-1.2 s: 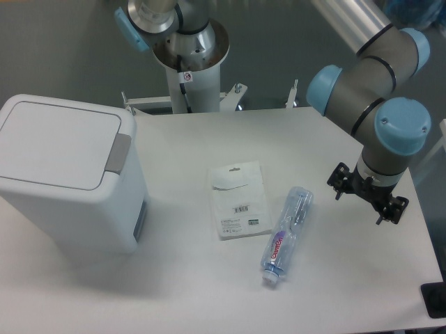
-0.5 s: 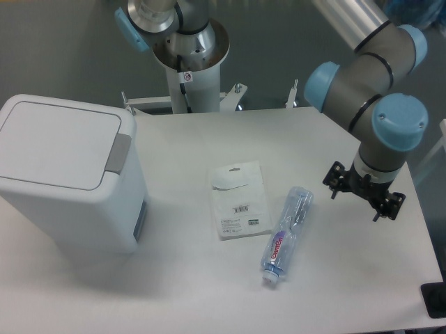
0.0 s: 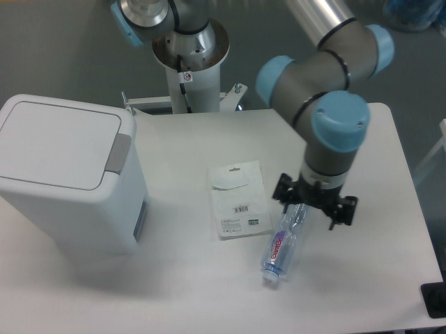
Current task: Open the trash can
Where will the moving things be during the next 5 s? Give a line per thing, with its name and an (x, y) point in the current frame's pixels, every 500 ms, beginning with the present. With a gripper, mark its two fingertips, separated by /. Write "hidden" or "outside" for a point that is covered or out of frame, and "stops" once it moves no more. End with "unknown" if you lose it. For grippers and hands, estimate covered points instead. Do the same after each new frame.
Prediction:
white trash can lid: (56, 145) (56, 145) (56, 145) (56, 145) (56, 145) (53, 142) (46, 133) (31, 124) (7, 118) stops
gripper: (333, 222)/(290, 208) (291, 218)/(246, 211) (233, 198)/(185, 187) (192, 168)/(145, 153) (188, 165)/(139, 151) (176, 169)/(128, 155) (177, 169)/(130, 155) (177, 170)/(130, 157) (181, 170)/(131, 156) (256, 193)/(207, 182) (340, 213)/(294, 205)

